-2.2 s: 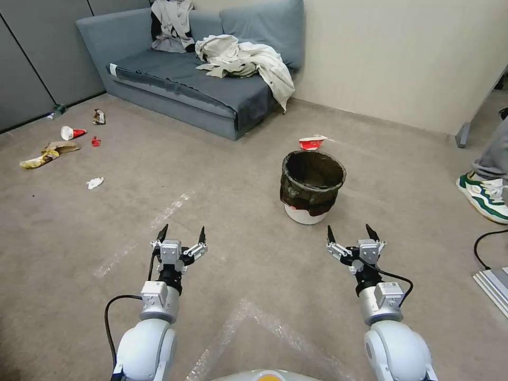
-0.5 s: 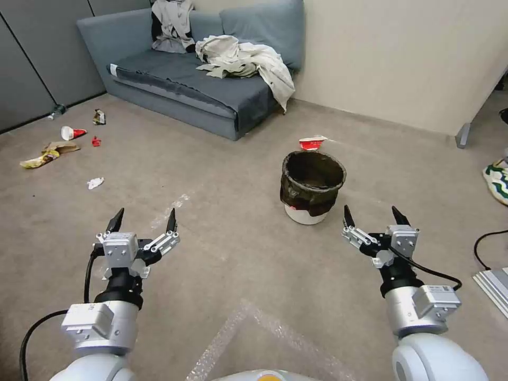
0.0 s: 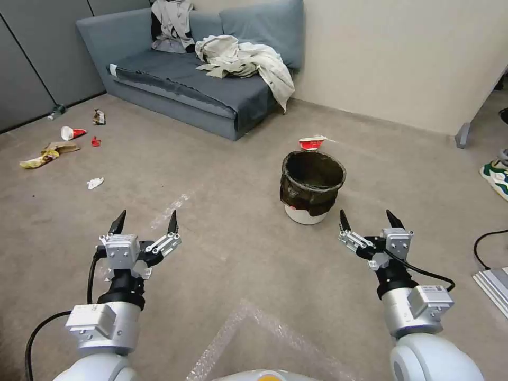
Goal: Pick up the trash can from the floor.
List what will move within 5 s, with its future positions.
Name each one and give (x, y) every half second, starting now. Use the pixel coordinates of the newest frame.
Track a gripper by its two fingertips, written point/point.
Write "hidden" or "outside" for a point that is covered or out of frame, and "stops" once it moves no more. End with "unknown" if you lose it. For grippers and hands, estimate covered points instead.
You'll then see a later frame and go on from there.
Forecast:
trash can with black liner: (312, 187) (301, 185) (288, 183) (266, 183) (259, 183) (258, 194) (258, 208) (258, 227) (258, 240) stops
robot's left gripper: (126, 212)/(177, 211) (127, 212)/(178, 212) (127, 212)/(178, 212) (128, 213)/(178, 212) (125, 212)/(175, 211) (125, 212)/(175, 211) (125, 213)/(175, 211) (125, 213)/(175, 211) (128, 213)/(177, 212) (137, 207)/(181, 208) (155, 199)/(194, 201)
robot's right gripper: (388, 208)/(342, 208) (389, 208)/(343, 207) (389, 209)/(343, 208) (388, 209)/(342, 209) (387, 210)/(341, 209) (386, 210)/(340, 209) (384, 210)/(339, 210) (384, 210)/(339, 210) (385, 211)/(339, 210) (382, 211)/(338, 211) (381, 216)/(338, 216)

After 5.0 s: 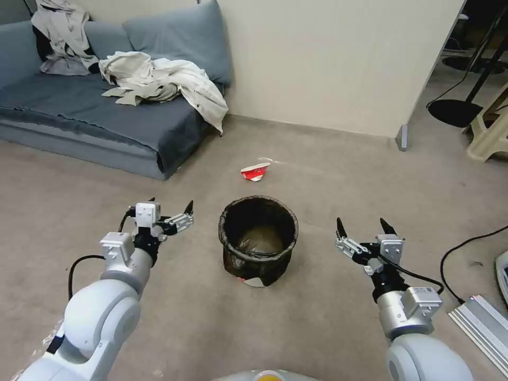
robot's left gripper: (155, 199)/(194, 201) (182, 211)/(218, 215) (200, 220)/(233, 225) (211, 227)/(243, 230) (218, 223)/(249, 223) (208, 227)/(239, 224) (211, 231)/(242, 229) (212, 234)/(242, 232) (220, 237)/(235, 236) (228, 237)/(229, 237) (230, 225)/(231, 225)
robot's right gripper: (381, 216)/(338, 216) (380, 218)/(338, 218) (381, 221)/(338, 220) (378, 224)/(337, 223) (377, 227)/(336, 225) stops

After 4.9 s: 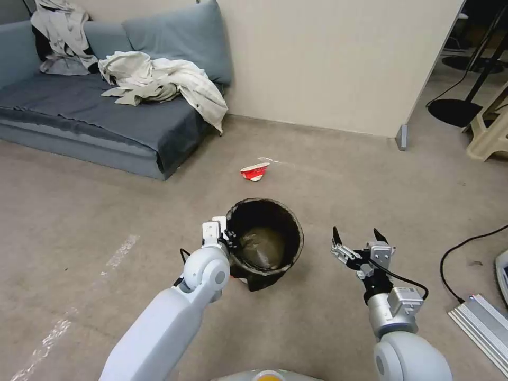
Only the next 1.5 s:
trash can with black liner: (264, 244) (264, 226) (243, 216) (236, 225)
robot's left gripper: (228, 230)/(229, 230) (230, 207)/(230, 207) (209, 197)/(209, 197) (200, 203)/(200, 203)

